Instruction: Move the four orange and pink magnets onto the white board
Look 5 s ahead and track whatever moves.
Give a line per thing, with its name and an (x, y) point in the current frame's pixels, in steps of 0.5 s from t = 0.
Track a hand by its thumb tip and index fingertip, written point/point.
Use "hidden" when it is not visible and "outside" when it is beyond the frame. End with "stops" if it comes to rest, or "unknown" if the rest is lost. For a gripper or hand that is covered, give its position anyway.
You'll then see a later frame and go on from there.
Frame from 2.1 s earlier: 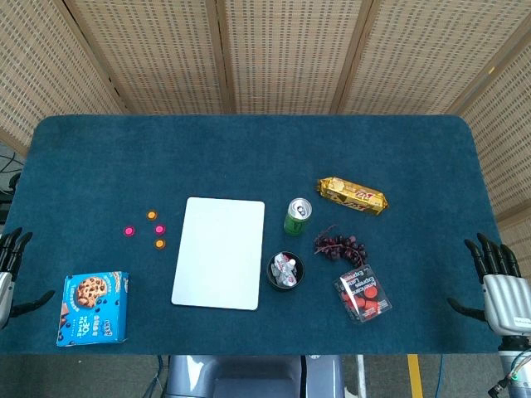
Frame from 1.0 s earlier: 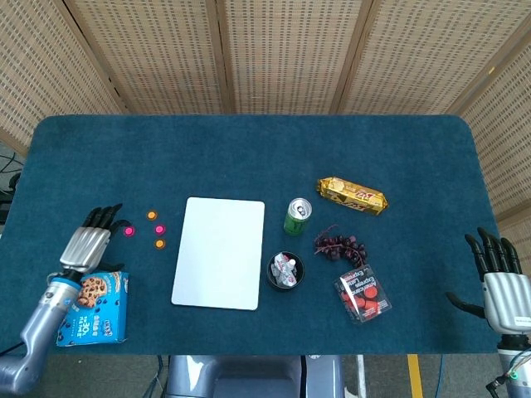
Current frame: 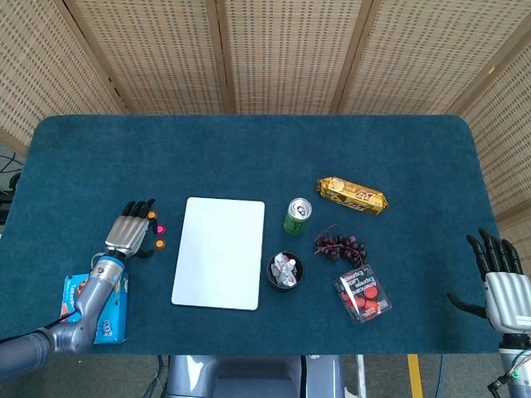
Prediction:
orange round magnet: (159, 244) (159, 244) (161, 243) (178, 250) (199, 260) (203, 253) (203, 249) stops
pink round magnet: (159, 229) (159, 229) (159, 229) hidden (159, 229) hidden hidden (159, 229) (159, 229) (165, 233) (182, 243)
left robot hand: (153, 251)/(156, 231) (156, 251)/(159, 235) (158, 250)/(161, 236) (174, 257)/(179, 242) (195, 267)/(201, 252) (193, 255)/(199, 229) (178, 242)/(186, 205) (155, 235)/(158, 214) (156, 238)/(158, 220) (161, 241)/(164, 226) (177, 251)/(181, 236)

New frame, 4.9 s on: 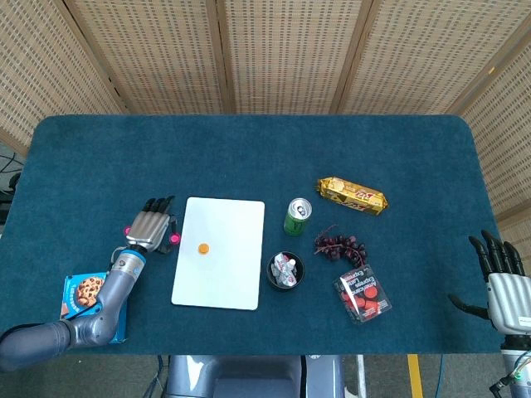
pink round magnet: (175, 238) (209, 261) (203, 268) stops
orange round magnet: hidden (152, 215) (152, 215) (152, 215) (152, 215) (152, 215) (152, 215) (152, 216) (186, 231) (222, 248) (222, 246)
left robot hand: (170, 247)/(174, 231) (205, 268)/(209, 254) (199, 274)/(207, 254) (163, 241)/(169, 210) (142, 220)/(144, 196) (145, 221)/(147, 203) (150, 222)/(152, 207) (152, 223)/(153, 210) (184, 238)/(188, 224) (220, 255)/(224, 242) (222, 253)/(224, 240)

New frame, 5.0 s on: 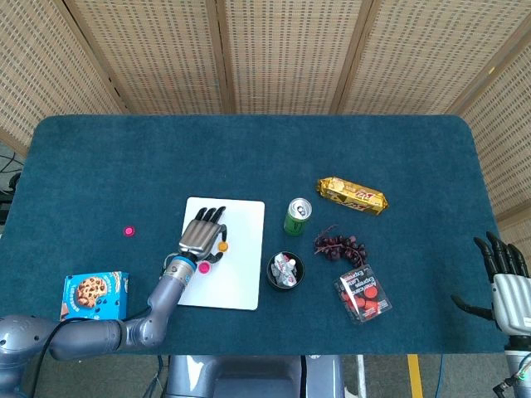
pink round magnet: (129, 231) (129, 231) (129, 231) (129, 231) (129, 231) (129, 231) (131, 231) (150, 236) (208, 258) (220, 261) (226, 264)
left robot hand: (222, 253)/(224, 240) (212, 253)/(222, 218) (128, 238)/(132, 206) (104, 242)/(105, 220) (122, 239)/(125, 218) (128, 240)/(130, 222) (132, 239)/(134, 224) (151, 243)/(153, 229) (206, 266)/(211, 252) (220, 268)/(223, 254) (226, 271)/(229, 257)

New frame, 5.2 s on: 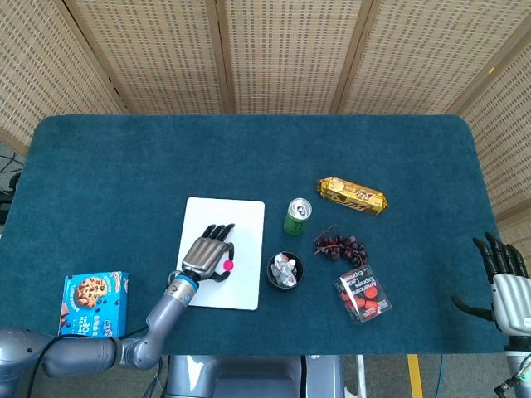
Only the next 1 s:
left robot hand: (228, 272)/(231, 259) (228, 274)/(237, 251) (205, 274)/(220, 219)

